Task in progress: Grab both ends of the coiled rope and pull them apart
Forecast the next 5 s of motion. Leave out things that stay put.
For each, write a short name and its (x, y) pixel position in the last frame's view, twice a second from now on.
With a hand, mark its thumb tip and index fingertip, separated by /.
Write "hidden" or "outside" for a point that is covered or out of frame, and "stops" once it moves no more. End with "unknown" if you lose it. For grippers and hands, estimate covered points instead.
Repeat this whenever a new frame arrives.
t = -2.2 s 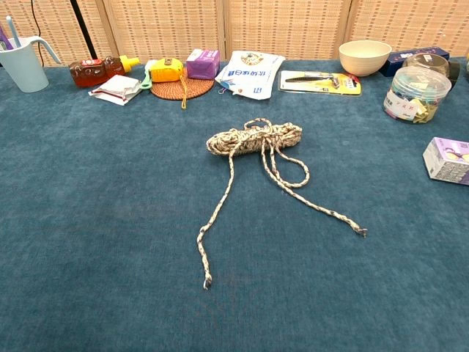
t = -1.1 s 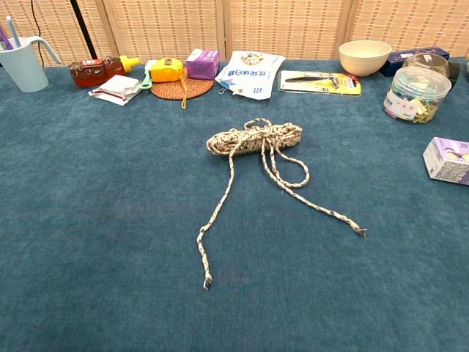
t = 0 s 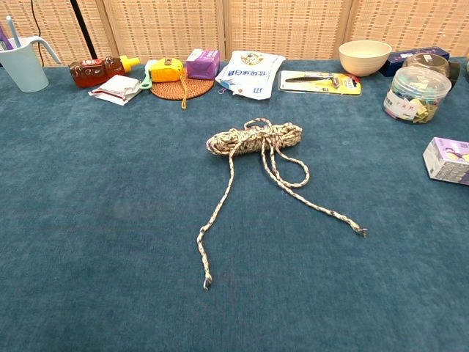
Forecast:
right hand: outside outside (408, 143)/(391, 114) (350, 173)/(332, 145) (337, 199)/(318, 172) (341, 216)/(322, 189) (344, 222)/(327, 196) (347, 224)/(331, 198) (361, 205)/(346, 183) (366, 197)/(352, 176) (362, 192)/(356, 177)

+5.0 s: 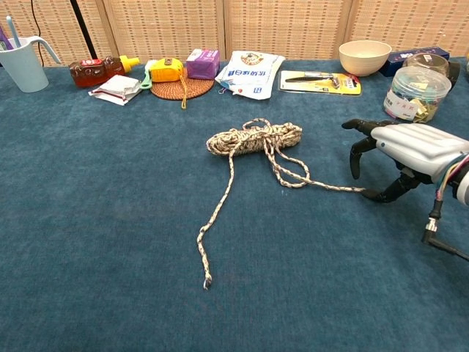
left hand: outside outside outside outside outside outside (0, 121)/(37, 82) (57, 169)/(111, 136) (103, 203)/(157, 177) (140, 227)/(187, 209) (162, 238)/(200, 231)
right hand: (362, 192)/(356, 177) (363, 191)/(357, 181) (364, 193)/(358, 185) (364, 193)/(360, 187) (364, 191)/(361, 186) (363, 187)/(359, 183) (361, 186)/(357, 181) (364, 188)/(360, 183) (366, 191)/(363, 186) (369, 193)/(365, 188) (372, 191)/(369, 187)

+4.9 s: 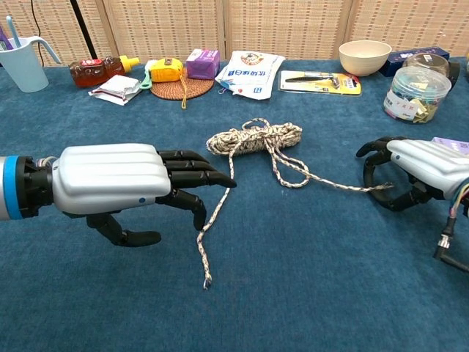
left hand: (159, 237)/(199, 229) (174, 243)/(205, 241) (180, 249)/(209, 246) (185, 251)/(213, 247) (192, 250)/(213, 249) (198, 248)/(212, 248) (200, 246)/(212, 247) (200, 244)/(209, 245) (198, 241)/(204, 242) (190, 234)/(194, 235) (158, 211)/(162, 211)
right hand: (372, 191)/(369, 187) (374, 191)/(372, 187) (377, 192)/(374, 187) (378, 192)/(375, 187) (378, 192)/(375, 187) (379, 192)/(376, 187) (379, 191)/(376, 187) (379, 191)/(376, 187) (379, 191)/(376, 187) (379, 187)/(376, 183) (386, 171)/(382, 166)

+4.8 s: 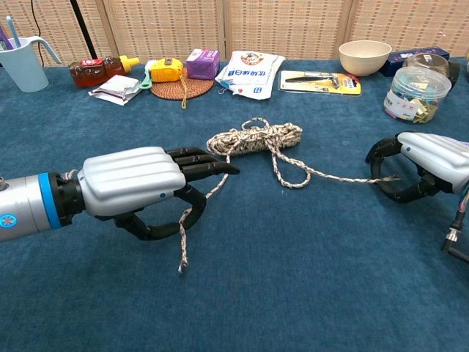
coiled beige rope: (257, 146) (256, 146) (247, 156) (241, 158) (244, 145) (237, 146) (234, 138) (234, 147) (231, 151) stops
left hand: (180, 227)/(185, 227) (124, 187)/(129, 186) (64, 156)/(70, 154) (10, 133)/(15, 132) outside outside outside outside outside outside (60, 75)/(69, 72)
right hand: (380, 183)/(376, 178) (396, 153)/(392, 148) (411, 133)/(406, 128) (429, 120)/(426, 115) (454, 111)/(450, 106) (468, 108)/(467, 103) outside outside outside (408, 95)/(404, 91) (358, 115)/(353, 111)

